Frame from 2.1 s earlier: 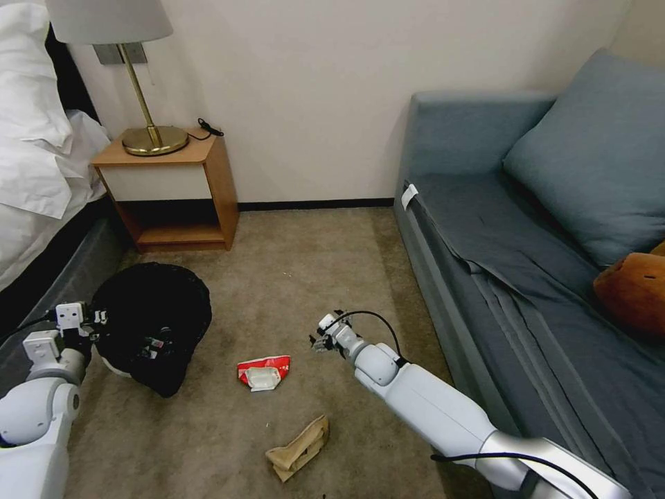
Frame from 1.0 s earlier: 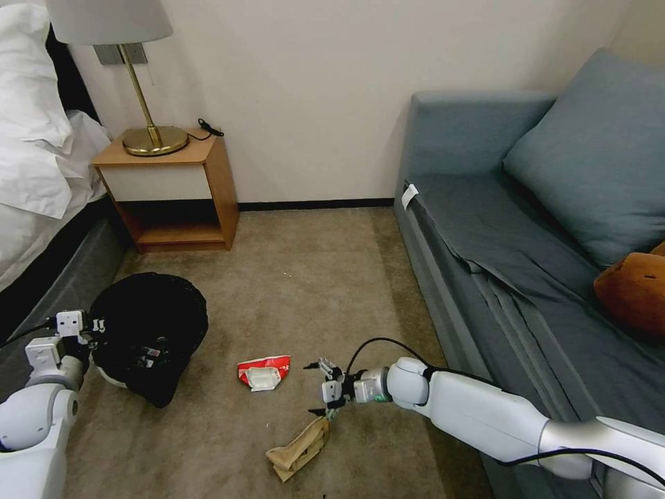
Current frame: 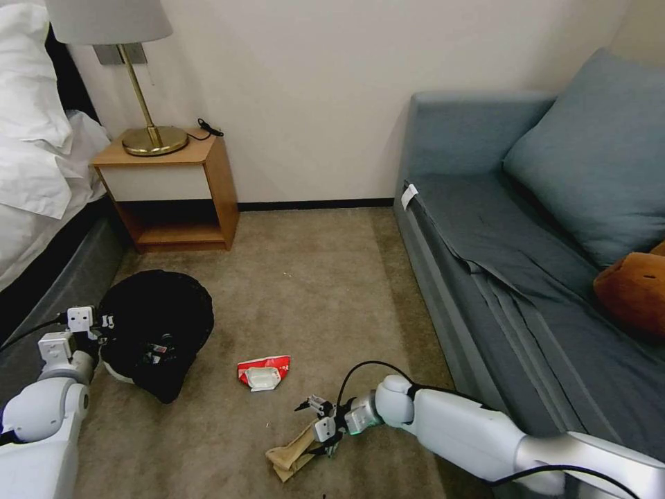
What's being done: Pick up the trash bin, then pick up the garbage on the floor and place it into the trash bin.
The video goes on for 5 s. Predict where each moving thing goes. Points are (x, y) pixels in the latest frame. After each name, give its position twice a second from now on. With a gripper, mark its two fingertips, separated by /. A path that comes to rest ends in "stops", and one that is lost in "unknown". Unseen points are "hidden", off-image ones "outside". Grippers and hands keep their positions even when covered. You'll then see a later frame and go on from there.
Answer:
trash bin with black liner: (155, 334) (154, 334) (154, 335) (154, 336) (160, 333) (167, 330) (174, 329) (181, 328) (188, 328) (167, 332) (126, 342)
crumpled brown paper bag: (298, 448) (295, 447) (292, 428) (290, 397) (243, 340) (196, 284) (194, 287) (204, 305) (213, 324) (192, 331) (152, 341)
robot's left gripper: (107, 308)/(109, 308) (106, 310)/(108, 309) (107, 309)/(110, 308) (106, 310)/(109, 310) (114, 305)/(117, 305) (119, 303)/(122, 302) (126, 303)/(128, 303) (130, 304)/(132, 304) (143, 304)/(145, 303) (110, 310)/(112, 310) (75, 319)/(78, 318)
robot's right gripper: (298, 410)/(311, 450) (304, 420)/(313, 447) (310, 421)/(311, 426) (304, 394)/(304, 394) (263, 299)/(263, 299) (211, 277)/(211, 278) (222, 288)/(221, 293) (217, 284)/(214, 299) (208, 266)/(199, 303) (231, 254)/(211, 288) (259, 304)/(238, 334)

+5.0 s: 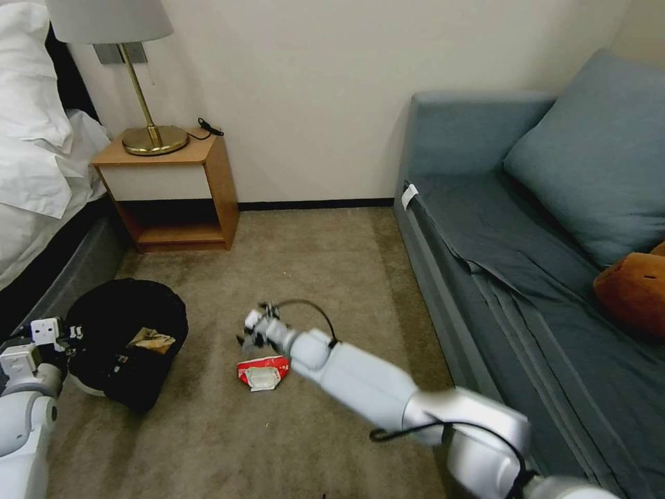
trash bin with black liner: (126, 342) (126, 344) (126, 348) (122, 351) (113, 355) (106, 357) (107, 358) (111, 358) (113, 356) stops
crumpled brown paper bag: (152, 341) (151, 343) (151, 347) (147, 351) (139, 354) (135, 356) (136, 357) (139, 357) stops
robot's left gripper: (75, 319)/(78, 318) (74, 321)/(77, 320) (70, 326)/(73, 326) (70, 329)/(72, 328) (54, 333)/(57, 332) (51, 336)/(54, 335) (52, 337)/(55, 337) (53, 338)/(56, 337) (57, 337)/(59, 336) stops
robot's right gripper: (259, 304)/(238, 334) (266, 350)/(248, 383) (269, 353)/(254, 387) (287, 365)/(277, 392) (287, 356)/(277, 383) (282, 356)/(272, 384) (282, 358)/(273, 385) (282, 362)/(273, 388) (280, 367)/(274, 387) (277, 374)/(274, 384) (277, 378)/(277, 378)

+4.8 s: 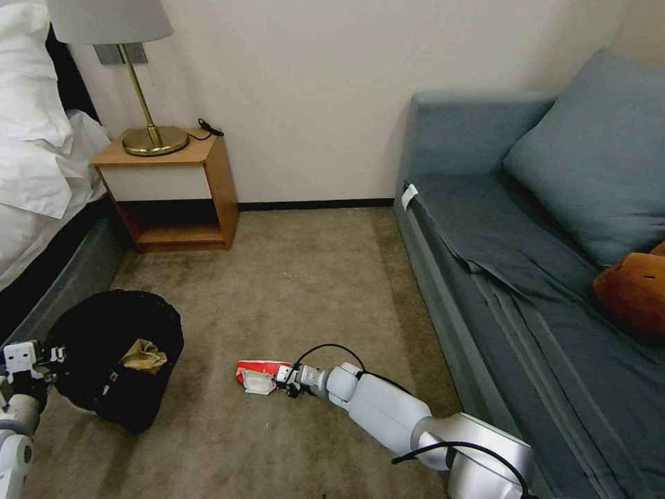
trash bin with black liner: (116, 358) (117, 359) (105, 365) (101, 363) (120, 357) (134, 349) (148, 341) (160, 335) (159, 322) (156, 312) (151, 333)
crumpled brown paper bag: (143, 357) (144, 358) (132, 365) (129, 363) (143, 357) (155, 348) (166, 340) (175, 334) (163, 332) (141, 335) (131, 350)
red and white wrapper: (262, 375) (263, 374) (256, 370) (233, 339) (208, 263) (194, 292) (181, 322) (170, 346) (178, 330) (169, 318) (163, 337)
robot's left gripper: (60, 337)/(62, 337) (61, 338)/(64, 337) (49, 345)/(52, 345) (45, 343)/(48, 343) (71, 330)/(73, 330) (97, 314)/(100, 314) (101, 310)/(104, 310) (110, 311)/(112, 310) (108, 303)/(110, 302) (99, 318)/(101, 316) (96, 332)/(99, 329)
robot's right gripper: (276, 378)/(276, 379) (277, 378)/(277, 378) (268, 372)/(268, 372) (249, 341)/(249, 341) (222, 263)/(222, 263) (141, 277)/(141, 277) (180, 318)/(180, 319) (174, 310)/(163, 327) (209, 236)/(175, 265) (287, 247)/(255, 271) (306, 257)/(274, 280)

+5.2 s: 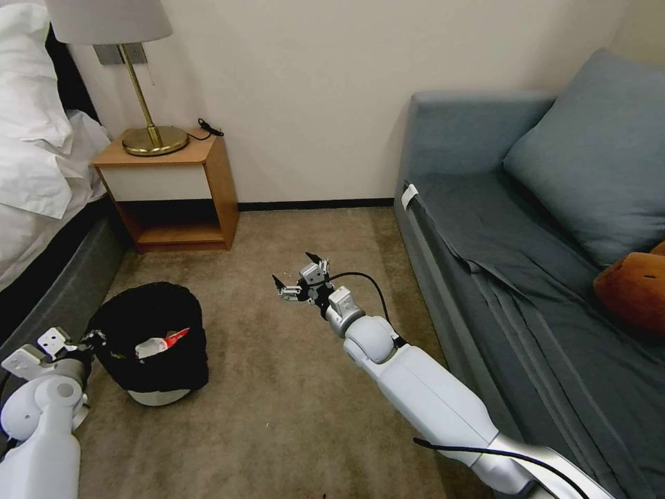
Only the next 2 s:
robot's left gripper: (92, 338)/(103, 329) (48, 340)/(87, 321) (56, 300)/(107, 292) (133, 286)/(176, 286) (154, 288)/(195, 290)
robot's right gripper: (307, 255)/(275, 277) (308, 258)/(275, 277) (327, 256)/(292, 264) (348, 267)/(315, 269) (355, 268)/(322, 269)

